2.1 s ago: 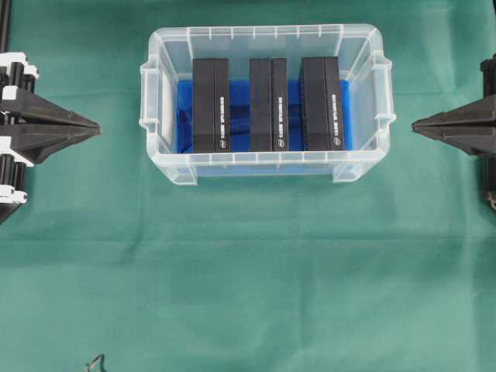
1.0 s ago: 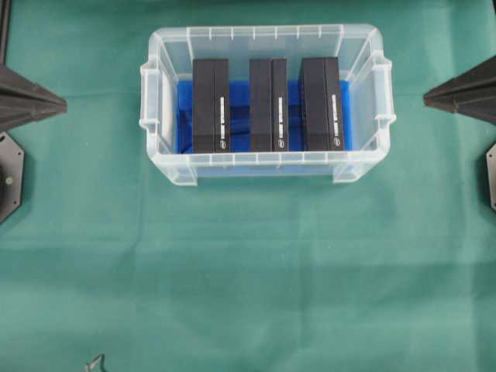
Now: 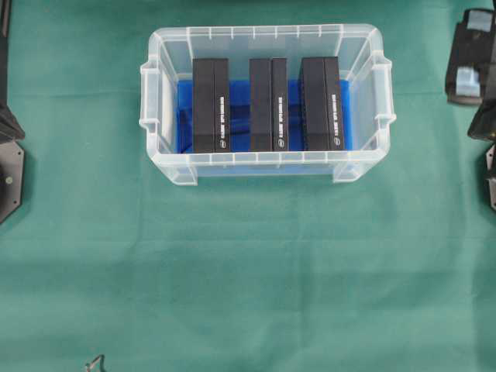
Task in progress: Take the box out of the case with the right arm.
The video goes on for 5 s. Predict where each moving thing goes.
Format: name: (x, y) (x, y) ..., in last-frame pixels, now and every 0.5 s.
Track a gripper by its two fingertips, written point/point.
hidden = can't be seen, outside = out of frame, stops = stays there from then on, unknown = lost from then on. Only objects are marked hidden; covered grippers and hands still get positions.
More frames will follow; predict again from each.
robot's right gripper: (480, 137)/(481, 135) (482, 131)/(484, 131) (485, 90)/(487, 90) (486, 75)/(488, 75) (449, 75)/outside (450, 75)/outside (402, 65)/(463, 65) (284, 73)/(344, 68) (242, 75)/(302, 71) stops

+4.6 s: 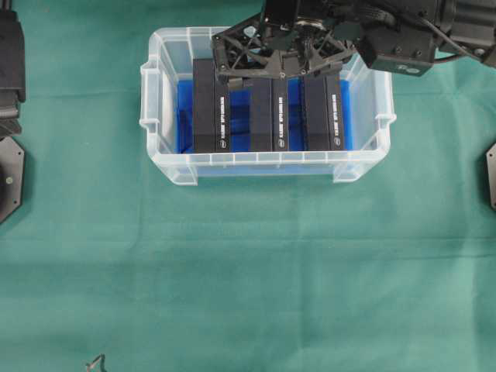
black box: (268, 105) (268, 105) (268, 105) (268, 105) (268, 105) (269, 105) (270, 105) (272, 102) (274, 89) (278, 74) (280, 71)
robot's right gripper: (242, 75)/(302, 71) (242, 75)/(301, 71) (243, 77)/(302, 73) (241, 90)/(297, 88) (243, 106)/(296, 102) (243, 117)/(294, 115) (252, 115)/(289, 115) (247, 110)/(284, 111) (251, 87)/(293, 88) (253, 54)/(301, 57) (256, 53)/(304, 55)

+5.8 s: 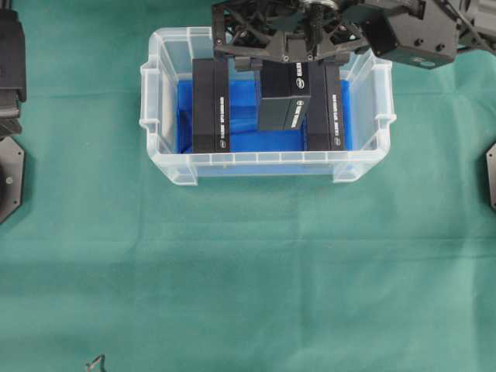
black box: (283, 67) (284, 66) (285, 71) (286, 84) (285, 139) (284, 199) (283, 230) (280, 245) (279, 256) (279, 261) (279, 261)
robot's right gripper: (256, 51)/(304, 54) (257, 49)/(305, 52) (257, 50)/(306, 52) (257, 66)/(306, 67) (258, 134)/(309, 136) (268, 216)/(320, 218) (264, 232)/(312, 234) (265, 248)/(306, 252) (262, 254)/(301, 257) (255, 253)/(308, 258) (249, 252)/(305, 256)

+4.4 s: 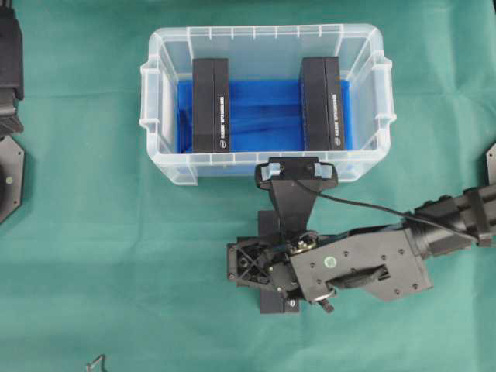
robot's right gripper: (255, 253)/(309, 258) (250, 253)/(304, 257) (252, 244)/(312, 246) (292, 237)/(351, 241) (389, 244)/(450, 248) (413, 235)/(473, 238) (417, 158)/(476, 159) (423, 86)/(482, 85) (423, 84)/(482, 83) (414, 86)/(472, 86) (349, 82)/(407, 80)

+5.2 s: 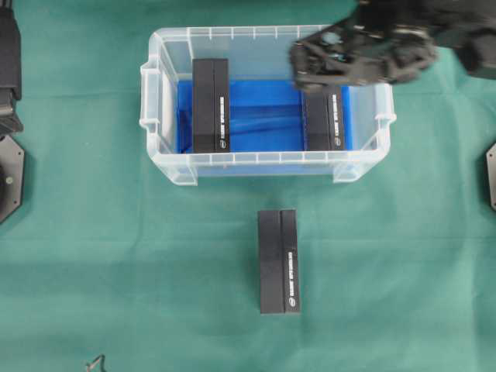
robot's right gripper: (312, 80)/(370, 78) (218, 81)/(274, 76) (178, 89)/(235, 84) (177, 88)/(236, 84) (174, 89)/(233, 84) (174, 89)/(233, 84) (174, 90)/(232, 85) (174, 90)/(232, 85) (174, 92)/(232, 88) (177, 98)/(233, 93) (184, 103)/(237, 99)

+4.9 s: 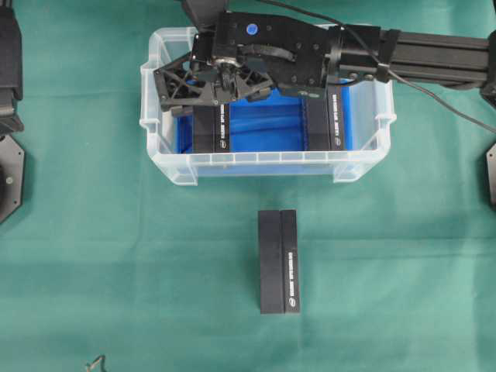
black box: (211, 106) (211, 106) (212, 106) (213, 106) (214, 106) (215, 99) (213, 75) (211, 68) stops
robot's right gripper: (185, 102)/(238, 97) (185, 113)/(236, 110) (184, 114)/(235, 112) (191, 115)/(232, 115) (193, 114)/(231, 114) (193, 101)/(233, 100) (185, 59)/(231, 60) (177, 50)/(226, 52) stops

